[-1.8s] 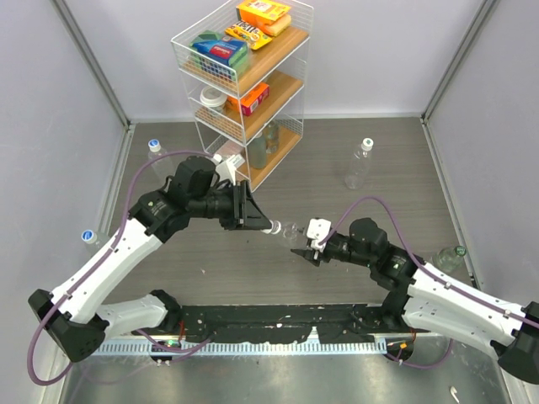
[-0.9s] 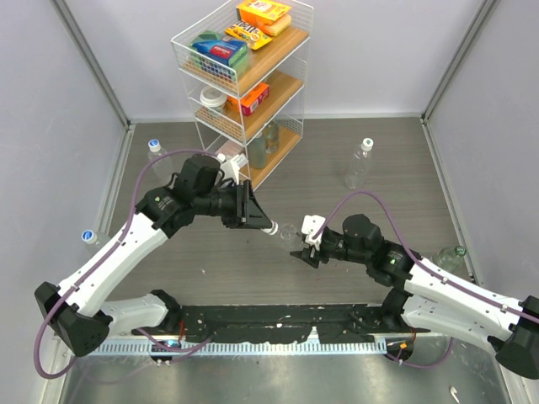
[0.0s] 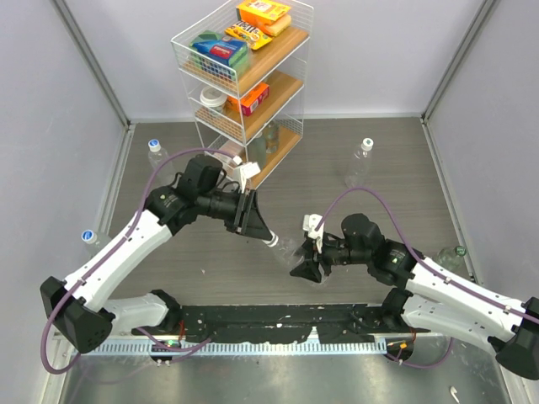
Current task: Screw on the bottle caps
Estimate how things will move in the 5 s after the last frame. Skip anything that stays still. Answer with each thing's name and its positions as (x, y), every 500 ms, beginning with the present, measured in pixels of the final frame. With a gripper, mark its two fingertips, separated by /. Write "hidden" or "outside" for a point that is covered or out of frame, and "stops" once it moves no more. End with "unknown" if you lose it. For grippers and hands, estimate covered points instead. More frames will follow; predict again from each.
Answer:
clear plastic bottle: (299, 259) (299, 258) (298, 251) (295, 233) stops
blue and white bottle cap: (270, 238) (270, 232) (269, 222) (272, 204) (275, 198) (277, 199) (277, 202) (277, 205) (276, 204) (275, 202) (273, 207)
robot's left gripper: (268, 237)/(273, 238) (270, 240)/(276, 243) (272, 235)/(282, 240) (269, 227)/(281, 233) (258, 188)/(274, 194) (262, 182)/(281, 186) (278, 189)/(294, 195) (272, 195)/(288, 201) (272, 195)/(287, 201) (258, 190)/(278, 195) (264, 196)/(284, 197)
robot's right gripper: (290, 272)/(293, 255) (287, 268)/(290, 252) (283, 257)/(287, 240) (282, 242)/(288, 226) (284, 232)/(292, 216) (284, 233)/(293, 217) (284, 234)/(293, 218) (285, 237)/(293, 221) stops

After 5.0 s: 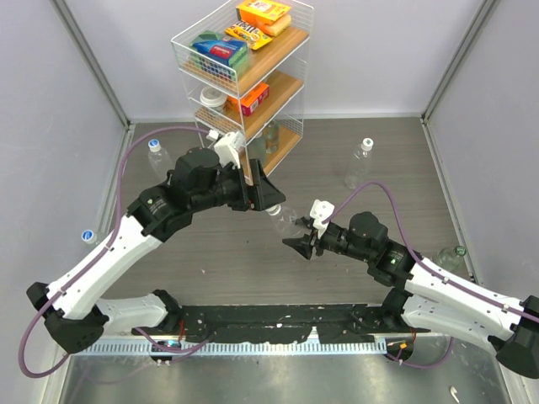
clear plastic bottle: (295, 230) (295, 230) (295, 230) (295, 230) (295, 230) (294, 231) (295, 236) (299, 246) (298, 249) (297, 239) (297, 230)
blue and white bottle cap: (273, 207) (273, 207) (273, 207) (273, 207) (273, 207) (273, 205) (276, 206) (280, 216) (277, 219) (280, 207) (282, 200)
robot's left gripper: (264, 196)/(284, 196) (265, 198)/(282, 198) (267, 203)/(280, 202) (265, 204)/(279, 204) (268, 203)/(279, 203) (270, 203)/(278, 202) (273, 199)/(280, 200) (280, 212)/(285, 217) (279, 222)/(282, 230) (274, 228)/(284, 249) (257, 187)/(280, 194)
robot's right gripper: (284, 239)/(291, 222) (284, 238)/(291, 222) (284, 238)/(291, 222) (284, 239)/(292, 222) (285, 239)/(292, 223) (285, 239)/(292, 223) (284, 239)/(292, 224) (288, 252)/(293, 236) (287, 264)/(291, 247) (284, 249)/(288, 230) (290, 231)/(300, 216)

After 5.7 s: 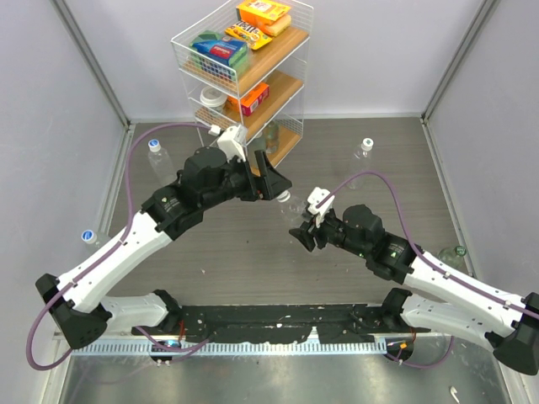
clear plastic bottle: (299, 219) (299, 219) (299, 219) (302, 226) (304, 240) (303, 253) (301, 241) (302, 226) (302, 223) (303, 226) (305, 231)
blue and white bottle cap: (283, 194) (283, 194) (283, 195) (285, 198) (286, 210) (284, 225) (284, 213) (284, 197) (286, 196) (287, 197) (289, 200)
robot's left gripper: (268, 182)/(291, 182) (276, 187)/(293, 187) (280, 189)/(292, 189) (284, 190)/(292, 191) (297, 206)/(298, 213) (295, 226)/(291, 244) (288, 219)/(290, 247) (280, 182)/(299, 192) (281, 184)/(293, 188) (284, 188)/(293, 190) (291, 193)/(297, 197)
robot's right gripper: (291, 230)/(301, 216) (291, 230)/(301, 216) (291, 230)/(301, 216) (292, 231)/(302, 217) (293, 249)/(299, 232) (291, 266)/(292, 248) (289, 249)/(293, 231) (289, 234)/(298, 219) (292, 232)/(301, 217) (292, 231)/(302, 217) (293, 236)/(302, 221)

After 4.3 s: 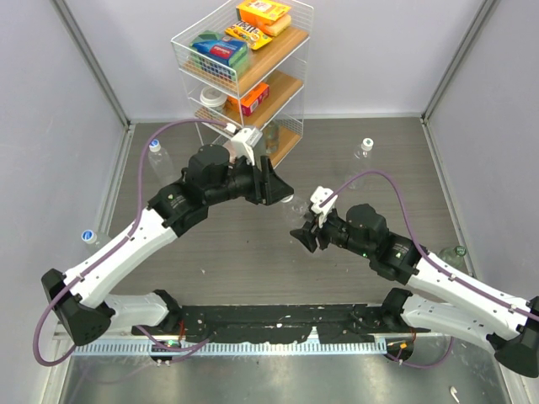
clear plastic bottle: (302, 224) (304, 229) (303, 246) (299, 254) (298, 236) (302, 220) (302, 215) (304, 217) (304, 241) (304, 259) (301, 252)
blue and white bottle cap: (286, 196) (288, 199) (287, 217) (283, 229) (284, 211) (286, 193) (286, 189) (287, 189) (286, 214) (285, 235) (283, 231)
robot's left gripper: (282, 186)/(293, 190) (287, 190)/(294, 192) (294, 222)/(292, 232) (298, 235)/(283, 265) (277, 197)/(289, 224) (265, 179)/(290, 183) (275, 183)/(292, 184) (284, 186)/(292, 187) (297, 204)/(301, 209) (293, 244)/(288, 254) (290, 216)/(288, 249)
robot's right gripper: (292, 231)/(302, 217) (293, 232)/(303, 217) (290, 262)/(292, 244) (285, 264)/(285, 244) (286, 241)/(292, 223) (291, 222)/(302, 208) (293, 222)/(304, 209) (293, 224)/(305, 211) (296, 245)/(304, 229) (294, 283)/(292, 264) (289, 271)/(288, 251)

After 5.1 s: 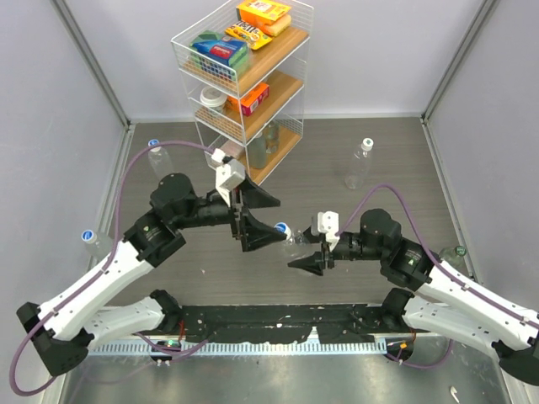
clear plastic bottle: (301, 250) (302, 220) (304, 216) (304, 216) (305, 227) (306, 241) (301, 259) (298, 235) (304, 218) (306, 216) (307, 221)
blue and white bottle cap: (282, 230) (287, 194) (290, 190) (290, 190) (289, 201) (288, 216) (282, 232) (285, 208) (291, 191) (293, 191) (295, 196)
robot's left gripper: (280, 203)/(286, 234) (270, 177)/(292, 189) (278, 182)/(293, 183) (285, 182)/(296, 183) (290, 185)/(297, 186) (294, 213)/(296, 222) (296, 233)/(287, 258) (275, 200)/(286, 232) (274, 174)/(298, 179) (285, 180)/(299, 182) (294, 185)/(302, 187)
robot's right gripper: (289, 262)/(290, 242) (293, 226)/(304, 211) (295, 225)/(306, 211) (295, 225)/(306, 211) (296, 226)/(307, 212) (294, 251)/(300, 234) (290, 271)/(291, 253) (286, 240)/(292, 223) (292, 225)/(303, 211) (294, 225)/(305, 212) (296, 227)/(308, 214)

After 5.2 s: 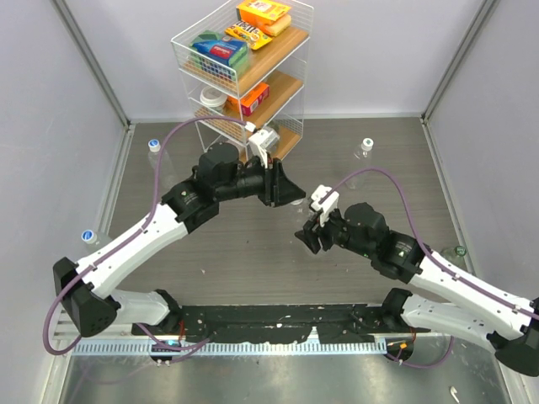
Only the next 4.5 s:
clear plastic bottle: (308, 224) (303, 259) (305, 244) (309, 224) (310, 220) (310, 220) (310, 223) (305, 256) (301, 275) (299, 242)
blue and white bottle cap: (296, 198) (289, 236) (292, 222) (298, 201) (298, 197) (298, 197) (297, 198) (290, 236) (283, 260) (286, 225)
robot's left gripper: (301, 191)/(306, 195) (299, 239)/(295, 250) (299, 227)/(297, 259) (282, 182)/(304, 195) (288, 184)/(305, 189) (292, 189)/(305, 193) (296, 195)/(303, 199) (299, 237)/(297, 248) (294, 266)/(286, 277) (287, 211)/(292, 248)
robot's right gripper: (297, 232)/(308, 218) (292, 276)/(292, 257) (288, 259)/(291, 239) (295, 228)/(306, 212) (297, 227)/(308, 212) (297, 228)/(308, 213) (298, 230)/(308, 215) (293, 269)/(293, 249) (295, 292)/(287, 272) (289, 250)/(292, 230)

